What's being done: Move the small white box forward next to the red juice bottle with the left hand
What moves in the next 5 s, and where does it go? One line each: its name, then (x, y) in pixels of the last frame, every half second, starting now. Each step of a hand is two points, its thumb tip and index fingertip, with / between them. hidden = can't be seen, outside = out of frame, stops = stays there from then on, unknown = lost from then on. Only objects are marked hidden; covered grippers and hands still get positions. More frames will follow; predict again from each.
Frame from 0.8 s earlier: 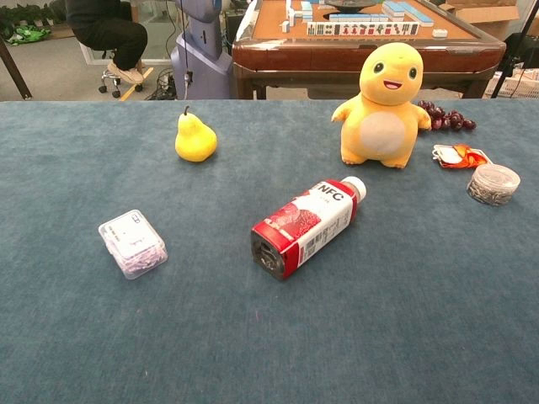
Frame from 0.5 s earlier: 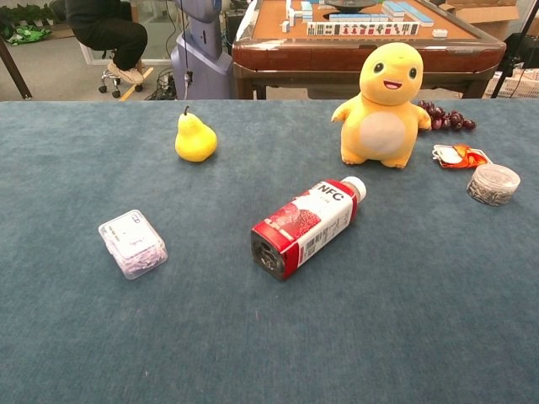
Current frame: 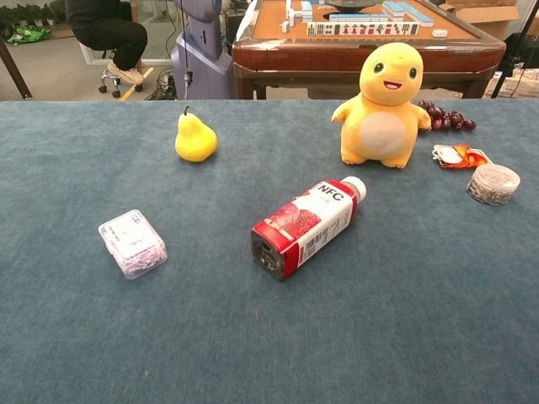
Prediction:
small white plastic box: (133, 244) (133, 244) (133, 244) (133, 244) (133, 244) (134, 244) (144, 239) (166, 228) (171, 226) stops
left robot hand: outside (15, 205)/(0, 148) (45, 223)/(37, 167) (72, 240)/(70, 184) (91, 246)/(93, 192) (104, 246)/(107, 194) (121, 242)/(126, 191) (149, 228)/(156, 178) (153, 216)/(162, 167) (136, 227)/(145, 176) (143, 230)/(151, 182)

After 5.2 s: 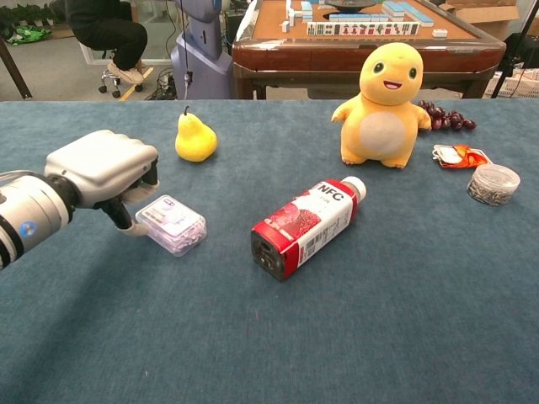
small white plastic box: (171, 226) (184, 223) (197, 218) (207, 214) (216, 208) (227, 198) (234, 190) (240, 186) (251, 183) stops
left robot hand: (149, 229)/(157, 183) (164, 229)/(175, 182) (180, 223)/(190, 175) (191, 222)/(201, 175) (202, 215)/(212, 168) (213, 202)/(226, 156) (217, 192)/(232, 147) (223, 184)/(234, 140) (232, 173)/(240, 129) (176, 159)/(180, 104) outside

